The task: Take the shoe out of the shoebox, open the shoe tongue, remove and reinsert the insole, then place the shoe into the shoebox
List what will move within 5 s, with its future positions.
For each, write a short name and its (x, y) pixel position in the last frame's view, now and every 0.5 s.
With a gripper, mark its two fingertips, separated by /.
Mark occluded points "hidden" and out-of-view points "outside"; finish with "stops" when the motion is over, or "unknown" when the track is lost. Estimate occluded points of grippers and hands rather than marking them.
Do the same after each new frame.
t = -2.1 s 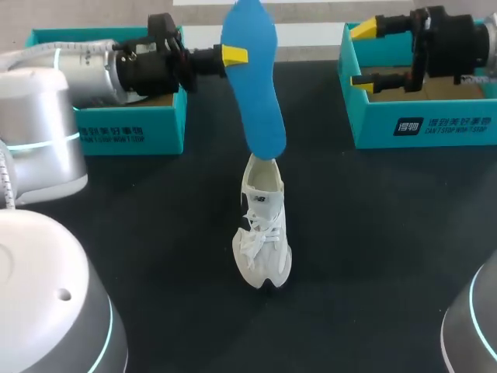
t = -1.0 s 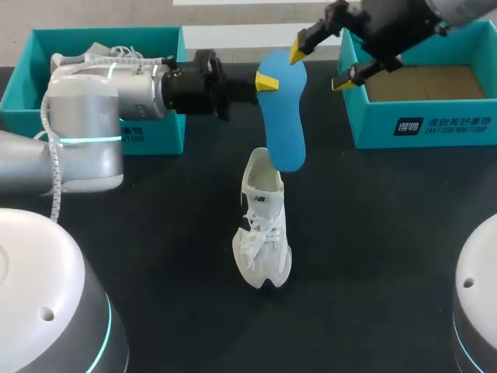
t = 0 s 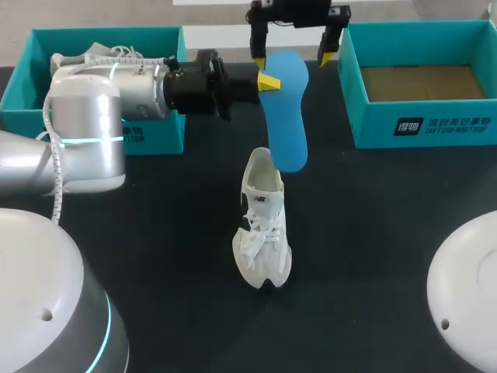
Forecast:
black and blue insole: (284, 109) (285, 109) (285, 109) (285, 110) (285, 110) (285, 110) (285, 111) (284, 109) (279, 89) (275, 69) (272, 66)
robot's left gripper: (279, 90)/(279, 88) (279, 91)/(279, 88) (279, 90)/(279, 88) (279, 91)/(279, 88) (279, 90)/(279, 88) (279, 90)/(279, 88) (279, 90)/(279, 88) (278, 95)/(278, 93) (276, 83)/(276, 83) (269, 70)/(268, 71) (268, 71)/(268, 73)
robot's right gripper: (264, 71)/(315, 67) (259, 71)/(310, 67) (279, 61)/(328, 70) (315, 64)/(354, 82) (326, 71)/(346, 97) (340, 75)/(337, 108) (343, 79)/(337, 113) stops

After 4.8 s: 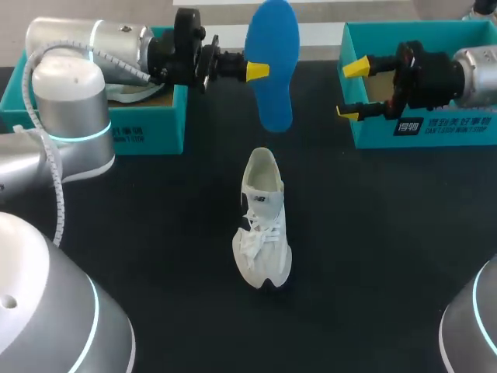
black and blue insole: (273, 61) (271, 73) (268, 80) (265, 84) (267, 88) (280, 87) (304, 85) (317, 84) (321, 85) (320, 71) (320, 70)
robot's left gripper: (268, 70)/(268, 72) (267, 80)/(267, 83) (265, 86)/(265, 89) (259, 89)/(259, 92) (259, 91)/(259, 93) (273, 90)/(273, 92) (298, 91)/(298, 92) (312, 87)/(312, 89) (314, 82)/(313, 90) (282, 67)/(280, 109) (262, 72)/(256, 118)
robot's right gripper: (343, 79)/(337, 113) (343, 79)/(337, 112) (343, 79)/(337, 112) (343, 79)/(337, 113) (343, 79)/(337, 113) (326, 82)/(322, 113) (316, 91)/(314, 109) (314, 97)/(313, 103) (315, 99)/(314, 101) (314, 87)/(314, 88) (314, 89)/(313, 90)

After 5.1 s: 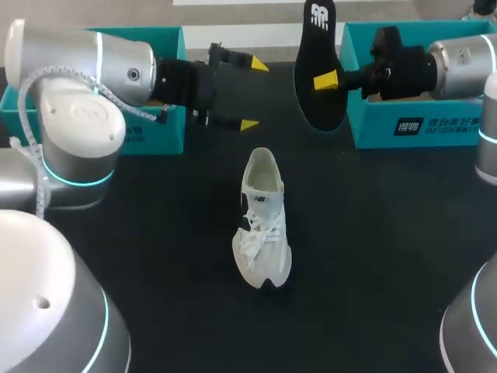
black and blue insole: (320, 71) (309, 77) (298, 83) (286, 92) (266, 107) (262, 122) (261, 139) (260, 146) (260, 148) (260, 161) (260, 173)
robot's left gripper: (264, 75)/(256, 121) (249, 109)/(237, 150) (237, 137)/(228, 177) (231, 150)/(224, 190) (222, 159)/(217, 199) (226, 159)/(221, 199) (229, 156)/(223, 196) (229, 156)/(223, 196) (229, 158)/(224, 198) (228, 160)/(223, 200) (227, 163)/(222, 203)
robot's right gripper: (314, 89)/(313, 90) (297, 108)/(297, 108) (285, 117)/(285, 117) (279, 124)/(279, 124) (260, 139)/(260, 138) (258, 152)/(257, 151) (255, 168)/(255, 168) (255, 184)/(255, 184) (253, 172)/(252, 168) (254, 175)/(254, 174) (254, 193)/(254, 192)

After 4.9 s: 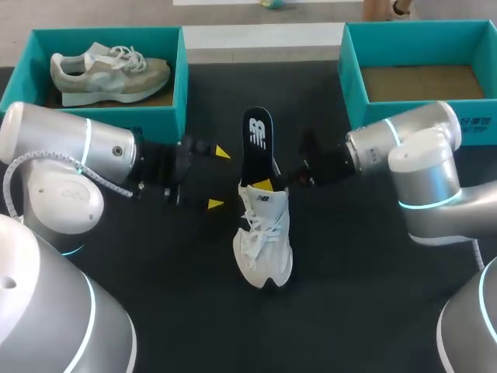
black and blue insole: (260, 173) (259, 172) (261, 178) (261, 190) (261, 191) (262, 203) (260, 204) (259, 197) (260, 197) (261, 201) (261, 209)
robot's right gripper: (254, 193)/(254, 193) (253, 176)/(253, 174) (256, 181)/(256, 181) (258, 194)/(258, 193) (262, 176)/(262, 174) (266, 191)/(266, 191) (263, 189)/(264, 188) (260, 175)/(260, 174) (258, 177)/(259, 177) (259, 189)/(259, 189) (260, 200)/(261, 200)

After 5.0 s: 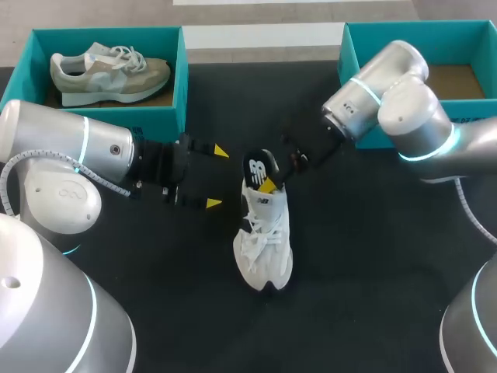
black and blue insole: (261, 208) (261, 211) (262, 204) (262, 204) (262, 211) (263, 215) (263, 215) (263, 219) stops
robot's right gripper: (260, 199)/(261, 199) (257, 201)/(259, 201) (260, 184)/(261, 184) (261, 188)/(262, 188) (262, 197)/(263, 197) (259, 206)/(261, 206) (260, 192)/(264, 192) (263, 194)/(264, 194) (261, 196)/(264, 197) (258, 182)/(264, 182) (253, 167)/(259, 165)

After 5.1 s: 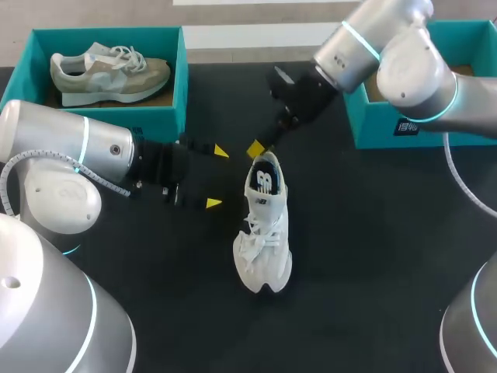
robot's left gripper: (225, 162)/(220, 202) (225, 162)/(220, 202) (216, 151)/(206, 192) (179, 125)/(162, 165) (170, 123)/(152, 163) stops
robot's right gripper: (251, 159)/(256, 156) (262, 136)/(267, 134) (275, 146)/(275, 145) (277, 145)/(277, 145) (269, 168)/(269, 168) (268, 172)/(268, 172) (269, 186)/(269, 186) (270, 200)/(270, 200) (267, 186)/(267, 186) (271, 189)/(271, 189) (260, 193)/(260, 193)

